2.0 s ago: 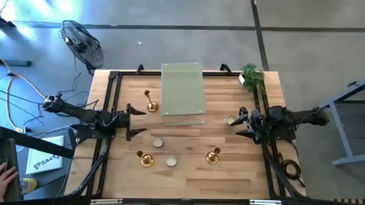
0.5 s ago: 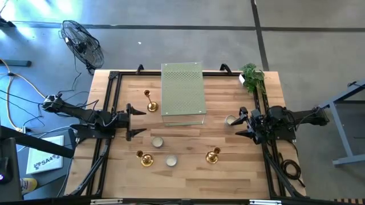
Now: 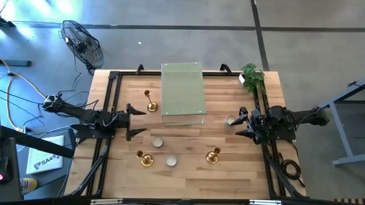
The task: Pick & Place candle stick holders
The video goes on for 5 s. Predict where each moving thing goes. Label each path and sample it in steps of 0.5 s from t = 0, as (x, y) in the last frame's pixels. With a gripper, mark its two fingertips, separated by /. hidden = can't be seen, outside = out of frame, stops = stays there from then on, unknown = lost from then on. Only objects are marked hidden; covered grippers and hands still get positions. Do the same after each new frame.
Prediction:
robot's left gripper: (146, 114)/(147, 129) (147, 117)/(146, 132) (147, 117)/(146, 132) (147, 124)/(144, 139) (147, 123)/(144, 138) (147, 123)/(144, 138) (138, 100)/(141, 116) (122, 81)/(131, 90) (120, 79)/(131, 89) (131, 89)/(138, 103) (124, 85)/(131, 100)
robot's right gripper: (235, 133)/(231, 125) (235, 131)/(231, 122) (235, 125)/(233, 115) (234, 115)/(234, 105) (234, 116)/(234, 106) (233, 111)/(235, 102) (233, 109)/(235, 101) (233, 110)/(234, 102) (233, 110)/(234, 102) (232, 108)/(234, 101) (233, 106)/(235, 99)

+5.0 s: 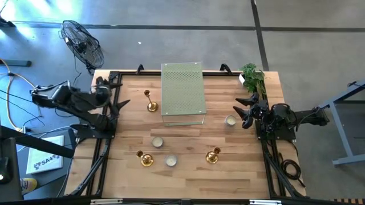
brass candlestick holder: (151, 102) (151, 102) (151, 102) (151, 102) (151, 102) (151, 102) (150, 101) (148, 96) (147, 83) (151, 65) (165, 60)
robot's left gripper: (124, 85)/(131, 100) (128, 90)/(138, 102) (135, 92)/(145, 102) (142, 92)/(149, 103) (150, 94)/(155, 106) (149, 93)/(154, 103) (151, 98)/(152, 98) (152, 94)/(152, 95) (145, 79)/(145, 79) (150, 60)/(150, 60) (165, 53)/(165, 54)
robot's right gripper: (233, 106)/(235, 99) (233, 106)/(236, 99) (233, 108)/(235, 100) (232, 112)/(233, 104) (232, 112)/(233, 105) (232, 113)/(233, 105) (232, 113)/(233, 105) (231, 113)/(232, 105) (231, 114)/(232, 106) stops

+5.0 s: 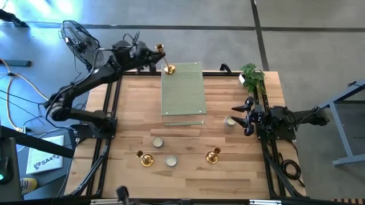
brass candlestick holder: (165, 60) (168, 61) (167, 63) (171, 65) stops
robot's left gripper: (165, 53)/(165, 54) (168, 55)/(168, 55) (168, 57)/(168, 57) (172, 59)/(172, 60) (172, 61)/(173, 64) (170, 59)/(174, 66) (159, 63)/(164, 71) (153, 69)/(157, 78) (152, 74)/(156, 82) (150, 77)/(154, 84) (149, 82)/(152, 90)
robot's right gripper: (231, 117)/(231, 109) (230, 118)/(230, 110) (230, 118)/(230, 110) (230, 120)/(230, 111) (229, 119)/(230, 111) (229, 117)/(231, 109) (230, 116)/(231, 108) (230, 118)/(231, 109) (230, 120)/(232, 106) (229, 115)/(233, 103) (233, 119)/(242, 111)

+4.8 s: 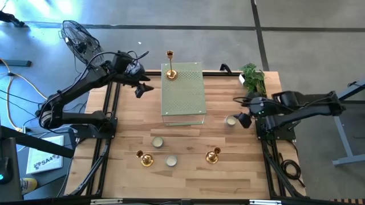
robot's left gripper: (150, 81)/(153, 89) (148, 82)/(150, 91) (149, 85)/(148, 95) stops
robot's right gripper: (233, 116)/(241, 106) (232, 116)/(242, 111) (229, 115)/(241, 110) (228, 115)/(239, 109) (227, 120)/(238, 112) (227, 124)/(236, 117) (226, 124)/(235, 118) (225, 124)/(235, 118) (224, 125)/(233, 119) stops

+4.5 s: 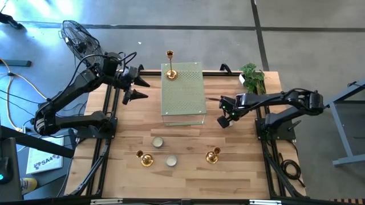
white candle in glass cup: (229, 121) (230, 120) (230, 120) (231, 119) (219, 99) (208, 79) (196, 71) (191, 72) stops
robot's right gripper: (223, 124)/(232, 118) (224, 126)/(232, 120) (225, 126)/(232, 121) (227, 123)/(235, 117) (220, 105)/(228, 98) (208, 82)/(215, 76) (190, 75)/(197, 69) (189, 78)/(196, 72) (190, 78)/(196, 72) (188, 79)/(195, 72) (188, 76)/(195, 69)

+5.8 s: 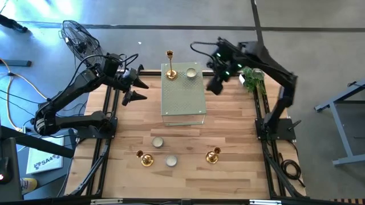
robot's left gripper: (148, 89)/(147, 98) (148, 89)/(147, 98) (149, 87)/(148, 97) (150, 86)/(148, 96) (150, 86)/(148, 96) (150, 85)/(149, 95) (150, 85)/(149, 95) (150, 85)/(149, 95) (150, 84)/(149, 94) (146, 76)/(149, 85) (155, 88)/(152, 97)
robot's right gripper: (207, 90)/(213, 81) (226, 122)/(233, 111) (222, 151)/(226, 141) (221, 163)/(222, 153) (220, 158)/(222, 148) (216, 158)/(217, 147) (213, 158)/(213, 146) (212, 158)/(212, 146) (212, 155)/(212, 149) (210, 150)/(210, 150) (205, 147)/(205, 147)

